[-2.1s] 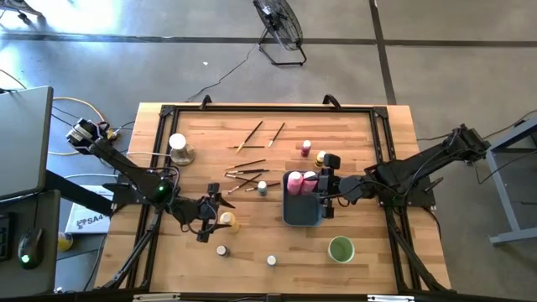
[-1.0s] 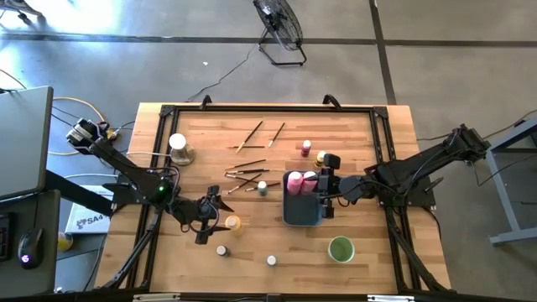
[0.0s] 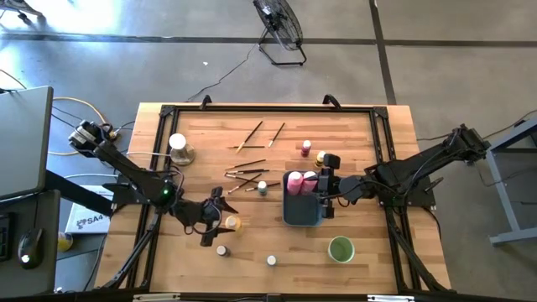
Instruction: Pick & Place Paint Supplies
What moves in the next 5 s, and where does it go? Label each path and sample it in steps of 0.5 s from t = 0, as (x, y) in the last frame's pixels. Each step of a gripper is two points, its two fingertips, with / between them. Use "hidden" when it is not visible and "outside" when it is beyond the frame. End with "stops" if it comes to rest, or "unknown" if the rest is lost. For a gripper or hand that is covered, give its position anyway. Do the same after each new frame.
large yellow paint bottle: (233, 223) (233, 223) (233, 222) (233, 222) (233, 221) (240, 211) (246, 200) (258, 193) (281, 195) (292, 196) (298, 198)
robot's left gripper: (239, 214)/(236, 231) (239, 214)/(236, 230) (239, 217)/(237, 226) (239, 218)/(237, 226) (239, 218)/(238, 226) (242, 214)/(242, 222) (252, 195)/(253, 203) (263, 181)/(263, 190) (289, 184)/(289, 193) (300, 188)/(301, 196) (306, 184)/(306, 193)
robot's right gripper: (303, 191)/(304, 180) (303, 191)/(303, 180) (303, 191)/(303, 180) (303, 191)/(303, 180) (302, 191)/(303, 180) (302, 191)/(303, 180) (307, 189)/(308, 178) (317, 186)/(318, 176) (321, 185)/(322, 175) (328, 180)/(330, 170) (329, 180)/(330, 170)

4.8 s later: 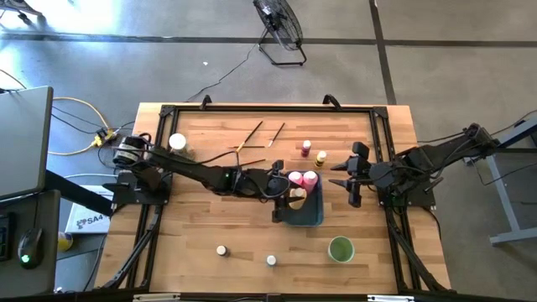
robot's left gripper: (305, 187)/(306, 195) (307, 187)/(307, 195) (308, 191)/(308, 199) (307, 192)/(307, 200) (306, 193)/(307, 201) (307, 192)/(307, 201) (308, 189)/(308, 203) (301, 185)/(300, 201) (288, 200)/(287, 205) (281, 205)/(281, 205) (277, 206)/(277, 206)
robot's right gripper: (329, 180)/(330, 170) (329, 180)/(330, 170) (329, 180)/(330, 170) (329, 180)/(330, 170) (329, 180)/(330, 170) (329, 180)/(330, 170) (329, 180)/(330, 170) (329, 180)/(330, 170) (322, 180)/(324, 171) (317, 178)/(319, 168) (331, 175)/(333, 165)

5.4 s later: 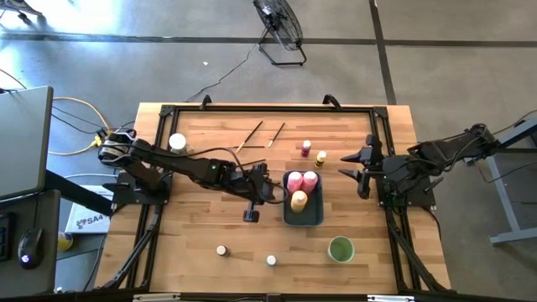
robot's left gripper: (274, 197)/(274, 197) (264, 189)/(264, 189) (256, 198)/(256, 198) (263, 207)/(263, 207) (272, 201)/(272, 201) (277, 201)/(277, 201) (281, 205)/(281, 205) (283, 206)/(283, 206) (288, 208)/(288, 208) (291, 210)/(291, 210) (294, 206)/(294, 206)
robot's right gripper: (339, 170)/(341, 160) (347, 169)/(349, 160) (354, 161)/(355, 152) (348, 177)/(347, 167) stops

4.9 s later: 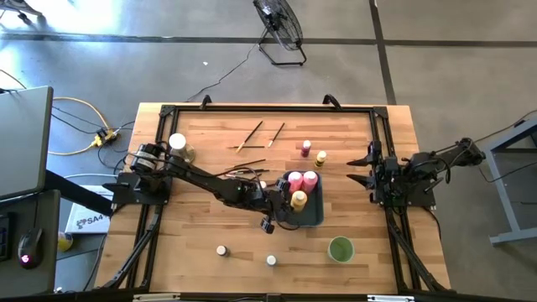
robot's left gripper: (294, 207)/(294, 207) (296, 206)/(296, 206) (293, 206)/(293, 206) (294, 206)/(294, 206) (299, 205)/(299, 205) (295, 206)/(295, 206) (277, 198)/(277, 198) (275, 218)/(275, 218) (257, 209)/(257, 209) (247, 190)/(247, 190) (245, 185)/(245, 185)

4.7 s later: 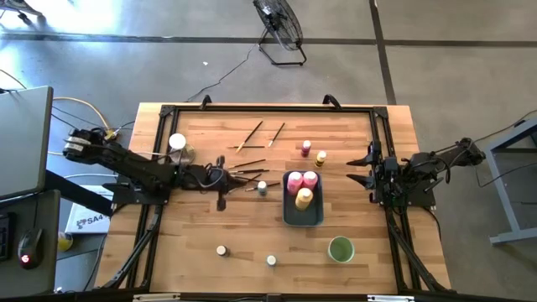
robot's left gripper: (246, 184)/(246, 184) (246, 184)/(246, 187) (248, 181)/(248, 194) (250, 178)/(251, 191) (259, 175)/(261, 188) (261, 179)/(262, 192) (262, 178)/(262, 191) (265, 180)/(265, 193) (267, 180)/(267, 193) stops

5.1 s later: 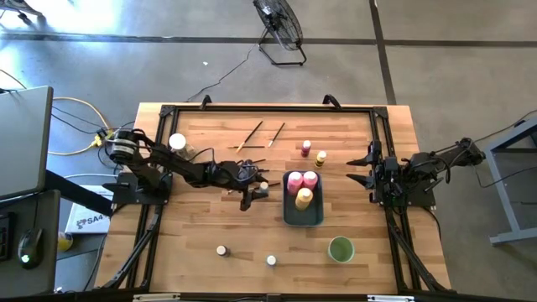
small grey paint bottle: (264, 190) (264, 190) (264, 190) (264, 190) (264, 190) (264, 190) (264, 190) (275, 192) (282, 197) (289, 202) (292, 201)
robot's left gripper: (269, 183)/(268, 196) (270, 183)/(270, 196) (269, 183)/(269, 196) (269, 186)/(269, 193) (269, 186)/(269, 193) (269, 186)/(269, 193) (269, 186)/(269, 193) (282, 187)/(281, 194) (293, 192)/(292, 200) (297, 197)/(296, 205) (297, 194)/(296, 202)

